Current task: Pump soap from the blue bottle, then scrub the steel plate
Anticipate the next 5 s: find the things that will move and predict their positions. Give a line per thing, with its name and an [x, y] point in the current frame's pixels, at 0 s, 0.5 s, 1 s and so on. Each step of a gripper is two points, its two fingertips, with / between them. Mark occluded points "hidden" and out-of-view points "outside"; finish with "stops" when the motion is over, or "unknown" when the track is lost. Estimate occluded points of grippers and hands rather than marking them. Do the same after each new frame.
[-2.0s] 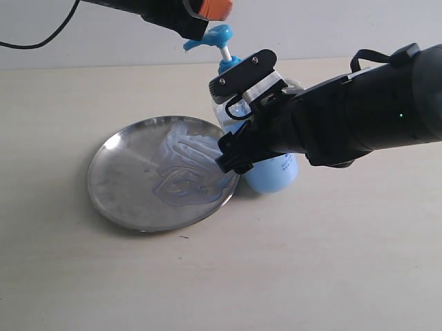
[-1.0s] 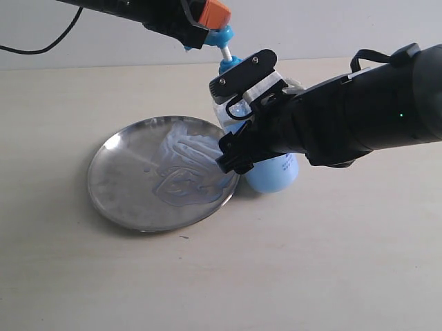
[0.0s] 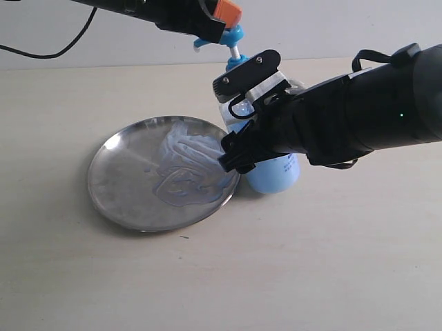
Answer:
blue soap pump bottle: [260, 123] [260, 124] [259, 125] [259, 126] [259, 126] [257, 126] [258, 124] [259, 124] [260, 123] [280, 114] [286, 114]
left gripper: [238, 19]/[240, 17] [235, 23]/[238, 20] [233, 27]/[235, 24] [235, 30]/[237, 28] [235, 30]/[237, 28] [227, 32]/[229, 29] [217, 36]/[220, 33] [191, 26]/[193, 23] [144, 7]/[146, 4] [123, 18]/[125, 15] [121, 35]/[123, 32]
right gripper: [234, 145]/[274, 117] [234, 145]/[274, 118] [233, 146]/[273, 118] [233, 146]/[273, 118] [233, 146]/[273, 118] [233, 148]/[271, 119] [233, 146]/[273, 118] [234, 145]/[273, 118] [234, 144]/[274, 117] [251, 128]/[294, 110] [257, 126]/[299, 110]

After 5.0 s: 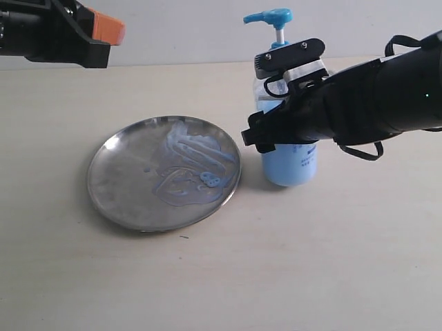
blue soap pump bottle: [286, 114] [298, 106] [326, 97] [310, 101] [296, 101] [289, 97] stops
left gripper: [121, 35]/[123, 32] [121, 49]/[123, 47] [122, 64]/[124, 62] stops
right gripper: [257, 126]/[299, 110] [269, 118]/[310, 104] [295, 109]/[337, 102] [279, 114]/[322, 105] [266, 116]/[310, 104] [260, 113]/[304, 101] [260, 112]/[304, 101] [260, 115]/[306, 105] [259, 115]/[309, 103] [258, 114]/[312, 99] [259, 106]/[317, 90]

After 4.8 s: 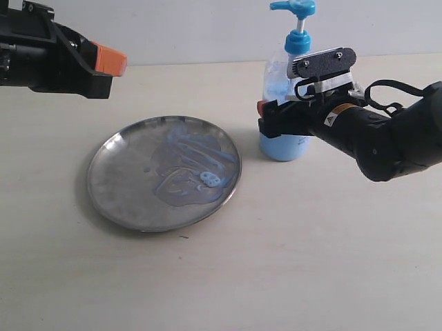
left gripper: [124, 66]/[126, 64] [124, 66]/[126, 64] [124, 66]/[126, 64] [124, 66]/[126, 64] [124, 66]/[126, 63] [125, 64]/[127, 62] [106, 36]/[108, 34] [61, 59]/[64, 57] [117, 80]/[119, 77] [154, 98]/[156, 96] [191, 114]/[194, 112]
right gripper: [258, 108]/[315, 92] [260, 104]/[319, 88] [262, 100]/[322, 83] [270, 91]/[330, 76] [290, 92]/[353, 77] [297, 82]/[359, 70] [306, 83]/[321, 73] [314, 94]/[329, 78] [333, 102]/[343, 83] [366, 75]/[379, 61] [385, 62]/[402, 51]

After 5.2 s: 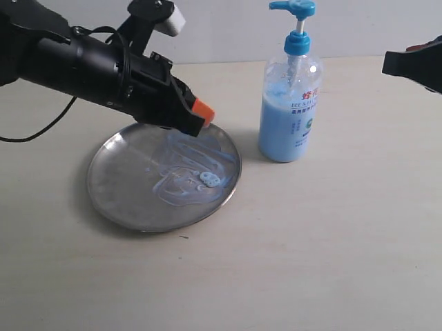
left gripper: [209, 121]/[212, 118] [210, 127]/[212, 124] [212, 147]/[214, 144] [208, 154]/[210, 152] [212, 165]/[214, 162] [213, 170]/[216, 167] [211, 183]/[214, 180] [213, 179]/[216, 176] [199, 177]/[203, 174] [201, 187]/[205, 184] [217, 186]/[221, 183]
right gripper: [388, 62]/[406, 52] [371, 97]/[390, 92] [371, 96]/[390, 92] [371, 95]/[390, 91] [371, 95]/[390, 91] [371, 94]/[390, 91] [371, 92]/[390, 90] stops

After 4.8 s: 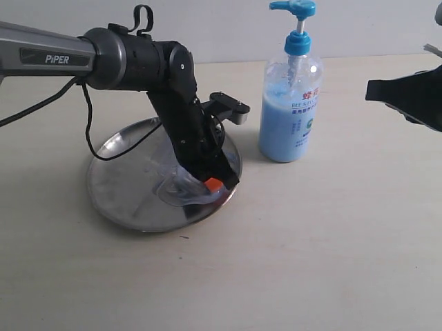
left gripper: [216, 190]/[220, 188] [218, 180]/[222, 177] [192, 171]/[196, 169] [167, 183]/[171, 180] [173, 191]/[177, 188] [193, 186]/[197, 184] [213, 182]/[217, 179] [199, 160]/[203, 158] [179, 154]/[183, 151] [181, 159]/[185, 156] [201, 165]/[205, 162]

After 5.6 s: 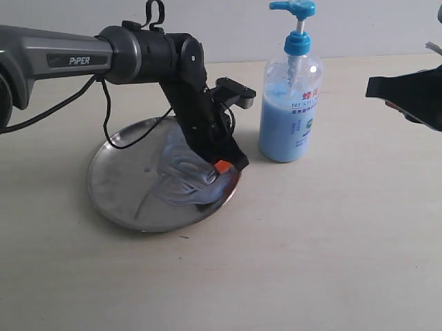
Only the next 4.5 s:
left gripper: [224, 172]/[229, 170] [178, 159]/[182, 156] [191, 172]/[195, 169] [215, 190]/[220, 187] [197, 196]/[201, 194] [187, 201]/[191, 198] [182, 206]/[186, 203] [171, 206]/[175, 204] [149, 202]/[153, 199] [132, 198]/[136, 195]

